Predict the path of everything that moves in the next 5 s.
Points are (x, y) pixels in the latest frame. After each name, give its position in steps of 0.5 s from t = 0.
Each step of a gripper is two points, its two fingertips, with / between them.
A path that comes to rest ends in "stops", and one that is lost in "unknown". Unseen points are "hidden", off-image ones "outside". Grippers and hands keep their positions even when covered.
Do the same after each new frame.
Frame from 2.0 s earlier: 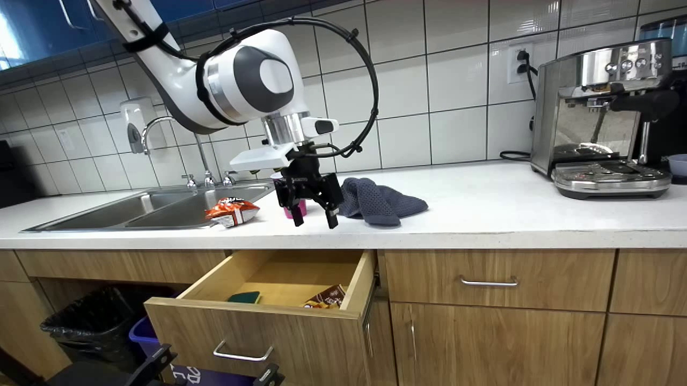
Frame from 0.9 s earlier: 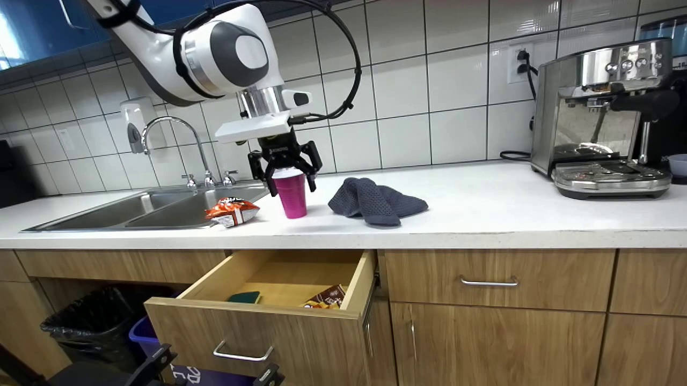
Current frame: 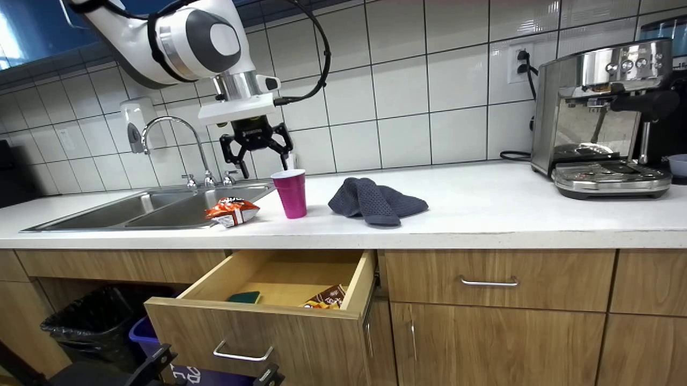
orange chip bag: (232, 211) (232, 211) (232, 211) (232, 211) (232, 211) (232, 211) (232, 211) (232, 211) (233, 208) (238, 202) (243, 197)
gripper: (285, 170)/(249, 178) (268, 169)/(232, 177) (255, 176)/(221, 186) (248, 182)/(215, 193) (245, 189)/(213, 199) (243, 194)/(212, 204) (243, 196)/(213, 205) (239, 202)/(223, 206) (235, 201)/(233, 202) (240, 197)/(240, 197) (246, 187)/(246, 187)

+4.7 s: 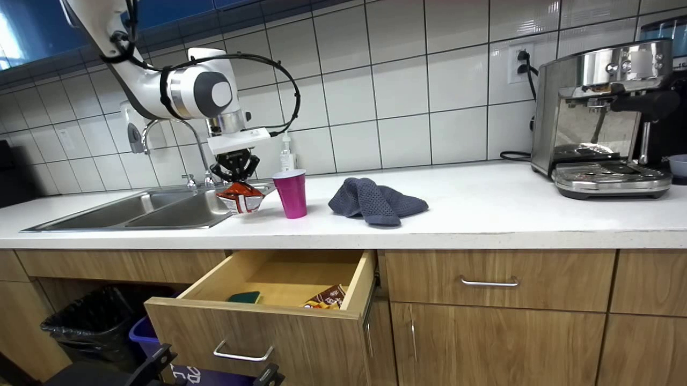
orange chip bag: (240, 197) (246, 196) (251, 195) (253, 205) (252, 213) (251, 221) (254, 232) (259, 236) (267, 245) (274, 259) (276, 285)
gripper: (243, 192)/(243, 192) (249, 185)/(249, 185) (254, 189)/(254, 189) (255, 197)/(254, 197) (252, 204)/(252, 204) (254, 211)/(253, 211) (257, 221)/(256, 221) (261, 224)/(260, 224) (269, 233)/(269, 233) (276, 247)/(275, 247) (282, 253)/(269, 258)

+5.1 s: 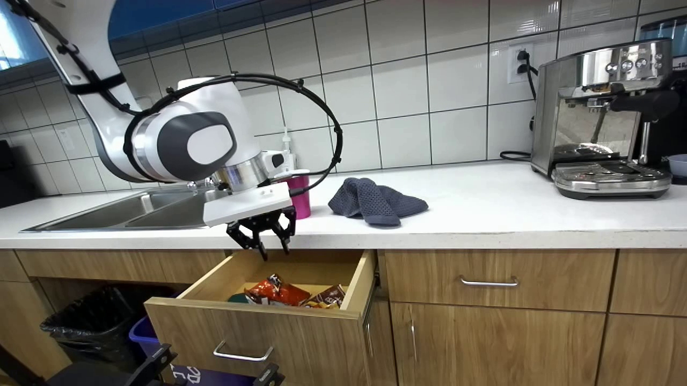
gripper: (285, 252)/(266, 258) (297, 244)/(258, 256) (310, 247)/(270, 258) (300, 241)/(256, 251) (296, 239)/(252, 249) (295, 240)/(251, 249) (290, 241)/(244, 249) (281, 240)/(233, 247) (269, 249)/(219, 253) (262, 266)/(210, 268) (259, 292)/(206, 294)

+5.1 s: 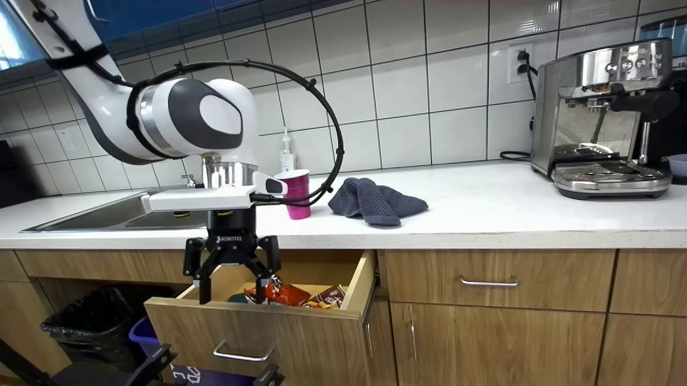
orange chip bag: (276, 293) (276, 293) (279, 291) (285, 285) (288, 281) (290, 279) (291, 277) (293, 275) (294, 273) hidden hidden
wooden drawer with metal handle: (268, 315) (269, 315) (272, 312) (277, 305) (280, 301) (282, 299) (283, 297) (285, 295) (289, 291) (294, 286) (298, 282)
gripper: (259, 301)/(206, 302) (260, 329)/(209, 331) (268, 330)/(220, 333) (278, 317)/(234, 320) (283, 309)/(243, 311) (288, 303)/(249, 304) (292, 298)/(254, 299) (293, 295)/(256, 295) (300, 284)/(264, 285) (306, 274)/(272, 276) (312, 266)/(280, 267)

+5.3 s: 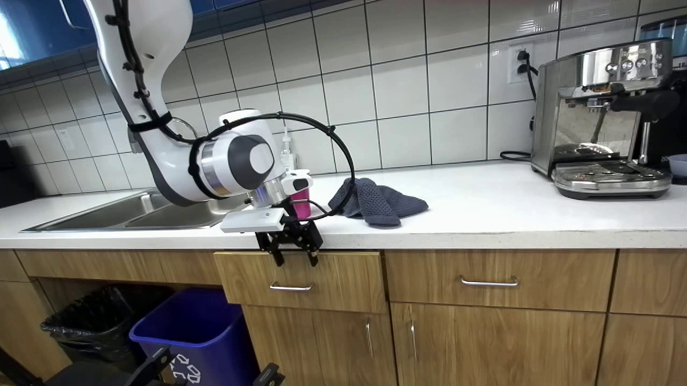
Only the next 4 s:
gripper: (314, 264)/(281, 265) (314, 263)/(281, 264) (306, 264)/(272, 265) (292, 268)/(256, 268) (290, 246)/(254, 247) (281, 228)/(245, 229) (273, 219)/(235, 221) stops

